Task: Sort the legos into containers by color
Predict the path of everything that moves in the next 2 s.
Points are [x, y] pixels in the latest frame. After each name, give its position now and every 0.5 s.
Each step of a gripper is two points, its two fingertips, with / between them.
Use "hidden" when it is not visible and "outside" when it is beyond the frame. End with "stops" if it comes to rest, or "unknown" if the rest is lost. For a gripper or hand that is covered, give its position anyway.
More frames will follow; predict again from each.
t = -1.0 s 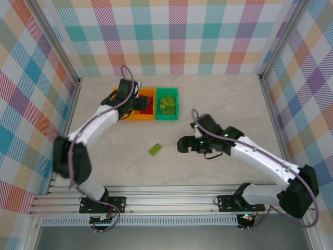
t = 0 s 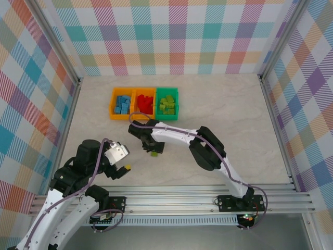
green lego brick: [155, 151] [163, 139] [168, 101] stops
robot's left gripper: [118, 147]/[129, 164] [119, 143]/[131, 160] [120, 139]/[135, 153] [112, 137]/[131, 138] [103, 132]/[122, 131]
robot's right gripper: [152, 148]/[160, 149] [166, 141]/[171, 142] [167, 99]/[175, 100] [174, 105]/[189, 104] [227, 130]/[246, 131]

